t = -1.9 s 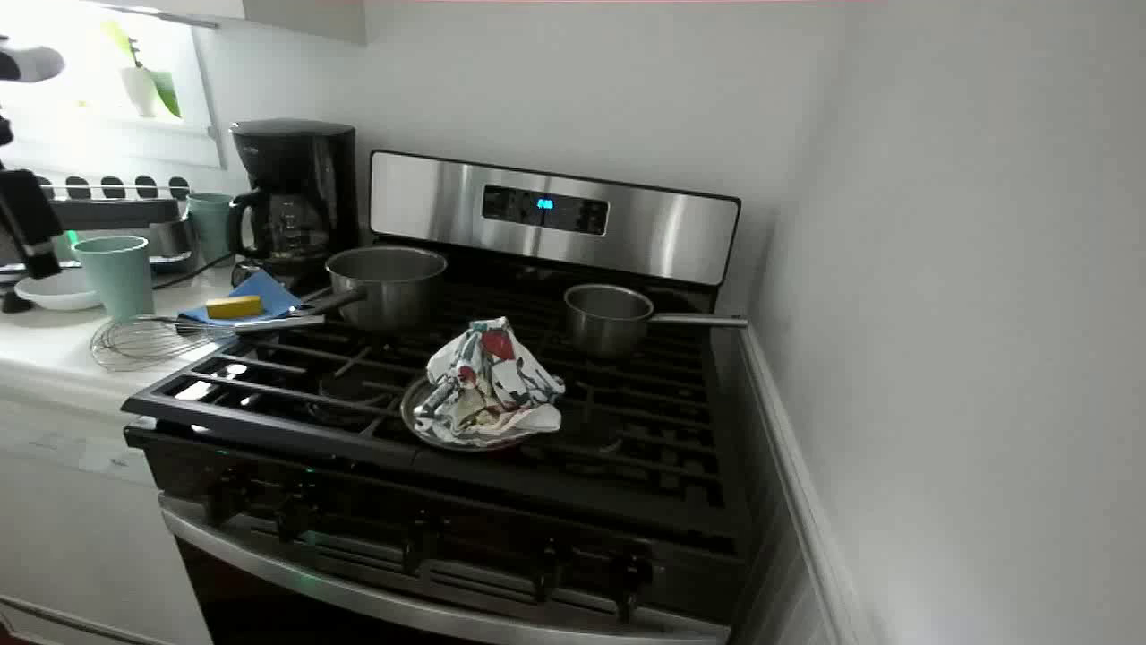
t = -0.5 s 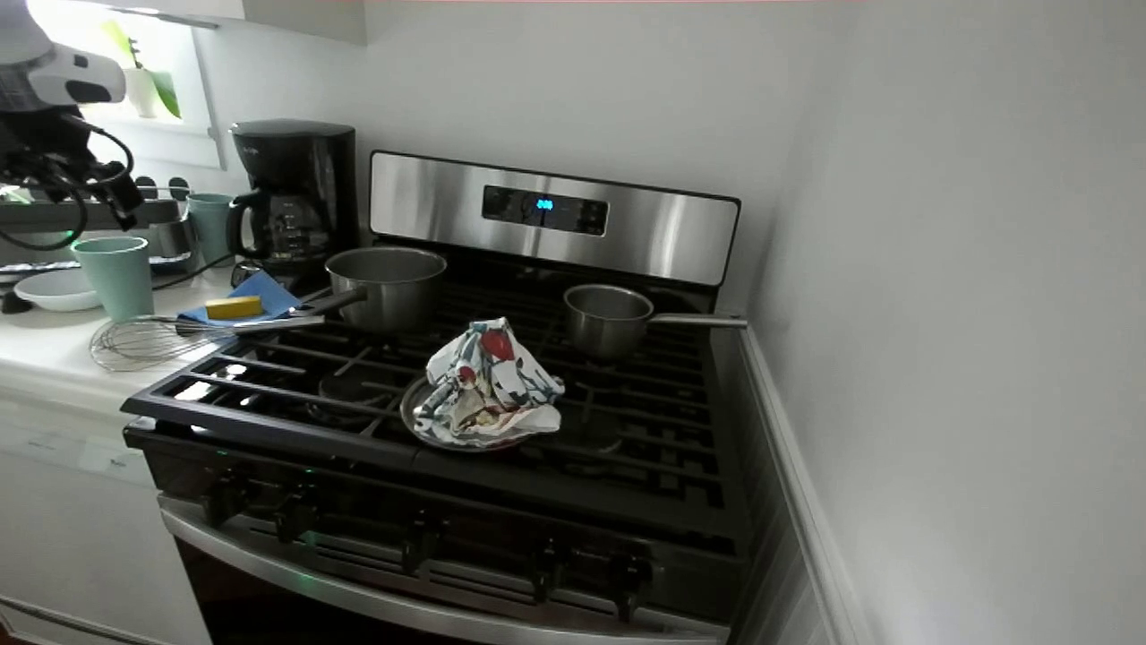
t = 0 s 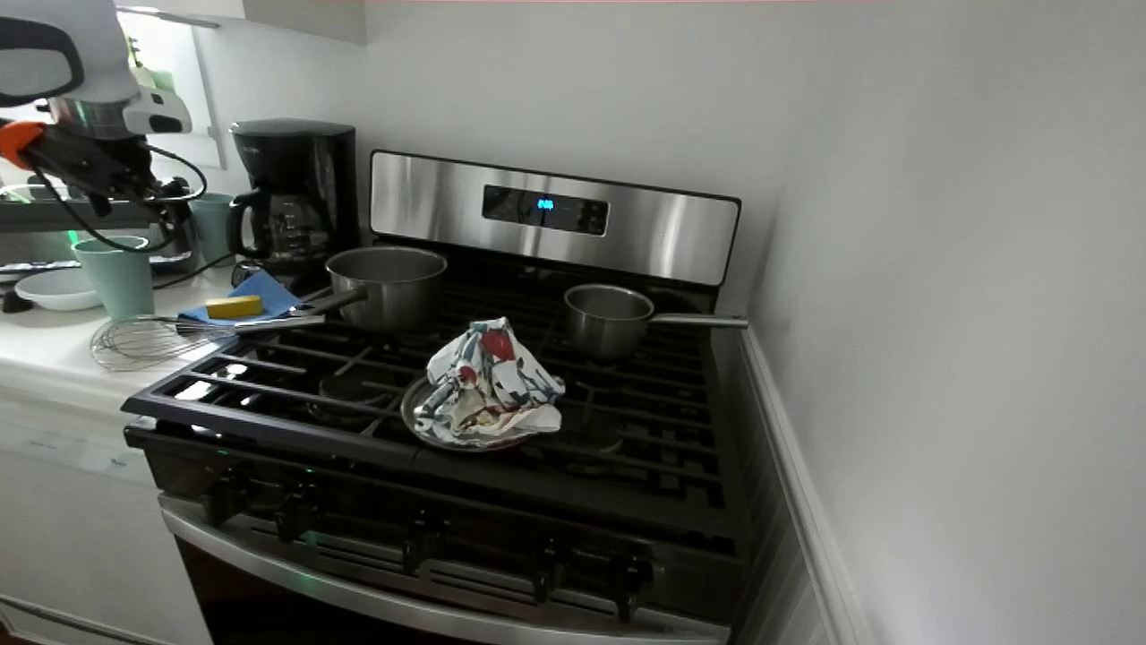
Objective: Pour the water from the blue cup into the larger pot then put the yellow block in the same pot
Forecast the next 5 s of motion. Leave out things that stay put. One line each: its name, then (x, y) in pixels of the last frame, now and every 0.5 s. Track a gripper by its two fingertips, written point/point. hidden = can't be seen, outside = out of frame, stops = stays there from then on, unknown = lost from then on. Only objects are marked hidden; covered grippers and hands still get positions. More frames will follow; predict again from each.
light blue-green cup: (116, 278) (116, 278) (116, 278) (117, 278) (121, 277) (124, 275) (128, 271) (137, 245) (144, 231) (190, 227) (279, 203)
gripper: (169, 238)/(108, 216) (172, 241)/(112, 220) (170, 265)/(112, 242) (187, 260)/(132, 237) (181, 270)/(138, 252) (167, 275)/(152, 268) (161, 273)/(158, 272) (173, 238)/(170, 237) (174, 216)/(170, 216) (222, 217)/(219, 217) (305, 181)/(303, 182)

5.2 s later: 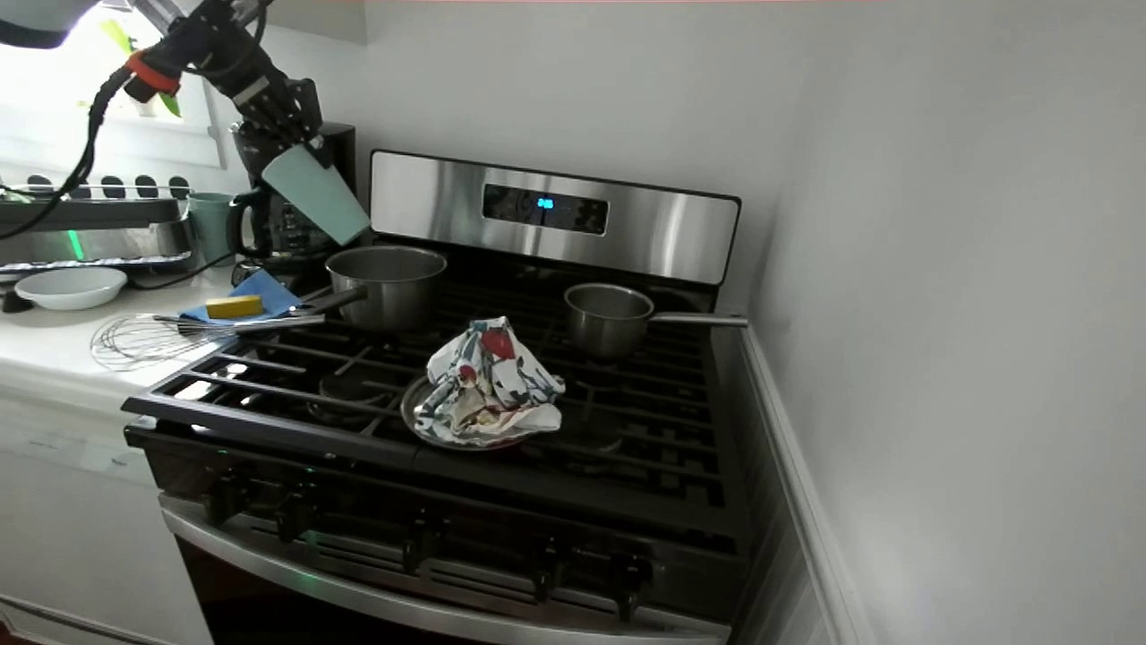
light blue-green cup: (315, 193) (352, 193) (388, 193) (407, 187) (414, 177) (419, 175) (418, 188) (404, 197) (353, 181) (272, 188) (200, 210)
gripper: (331, 167)/(329, 168) (375, 150)/(374, 152) (397, 165)/(396, 167) (403, 157)/(402, 160) (406, 149)/(406, 152) (407, 140)/(407, 143) (411, 163)/(410, 165) (409, 174)/(408, 175) (364, 159)/(363, 159) (288, 169)/(286, 168) (224, 194)/(222, 194)

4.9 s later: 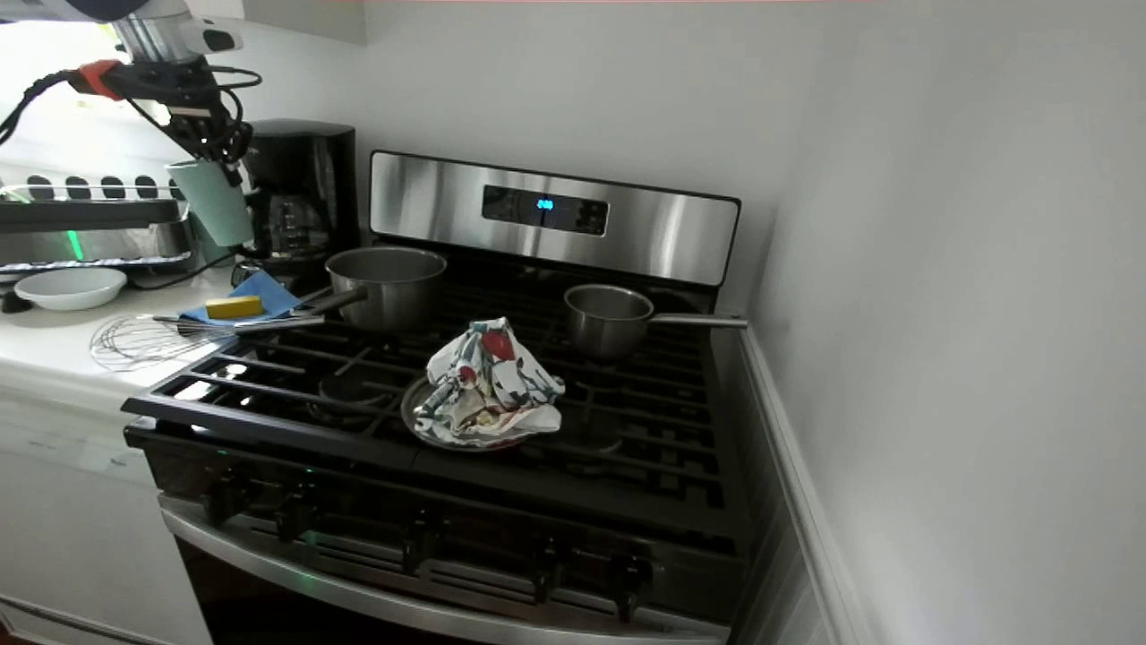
light blue-green cup: (213, 201) (166, 236) (158, 254) (153, 271) stops
small black utensil: (186, 324) (186, 324) (187, 324) (188, 324) (177, 328) (164, 332) stops
gripper: (238, 185)/(235, 185) (196, 221)/(193, 220) (182, 245)/(178, 245) (181, 258)/(177, 258) (204, 251)/(170, 250) (252, 243)/(197, 239) (249, 266)/(204, 257) (236, 293)/(205, 275) (253, 308)/(230, 288) (248, 311)/(238, 301) (251, 314)/(238, 299)

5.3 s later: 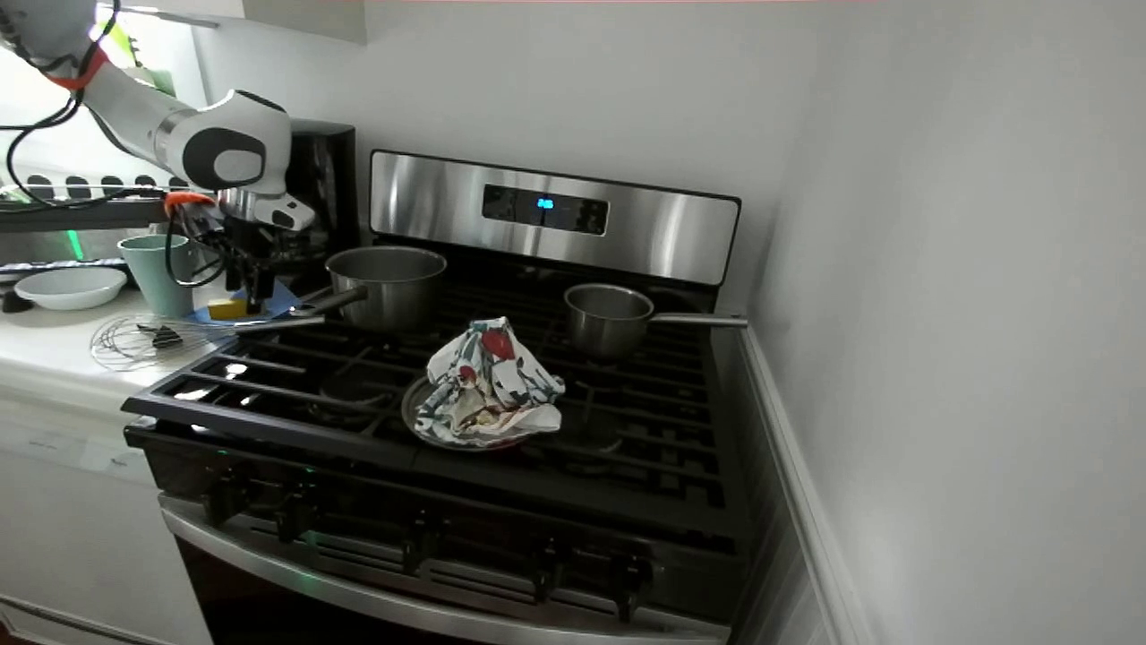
yellow block: (235, 308) (235, 307) (242, 291) (271, 250) (323, 222) (354, 224) (367, 234) (383, 259) (387, 284) (387, 298) hidden
gripper: (253, 315)/(235, 294) (249, 318)/(238, 305) (252, 308)/(245, 300) (275, 254)/(266, 247) (343, 225)/(333, 221) (363, 226)/(353, 223) (386, 238)/(376, 233) (397, 265)/(388, 260) (396, 293)/(386, 287) (393, 306)/(384, 301) (402, 303)/(383, 292)

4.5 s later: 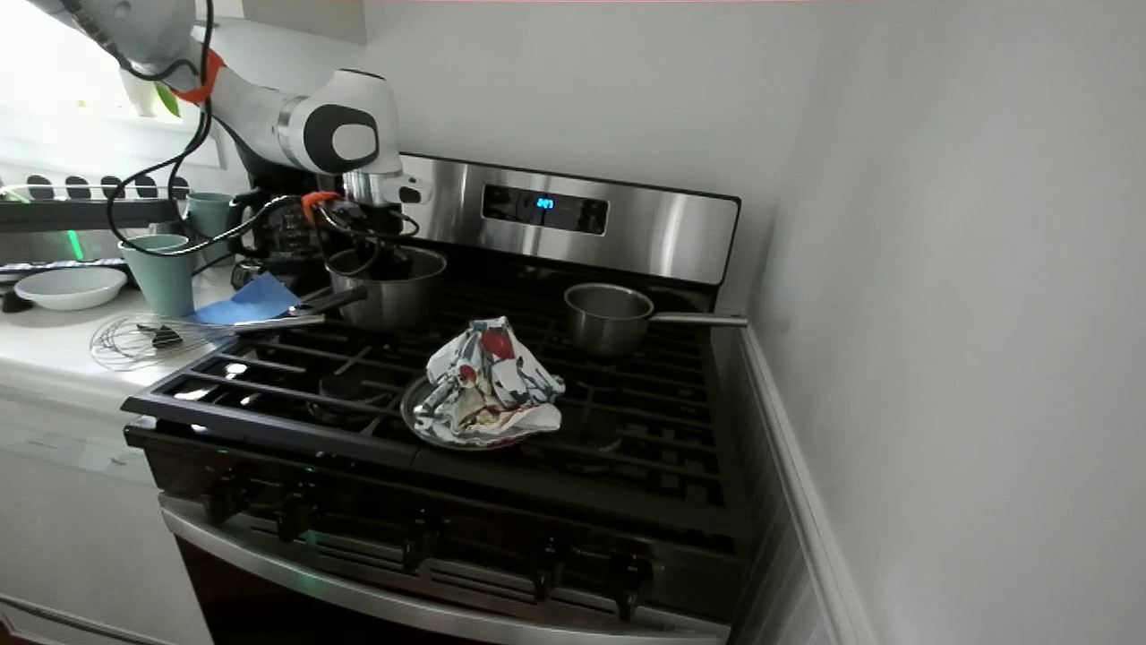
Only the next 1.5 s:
gripper: (393, 306)/(384, 301) (403, 301)/(383, 290) (410, 268)/(381, 253) (403, 214)/(373, 201)

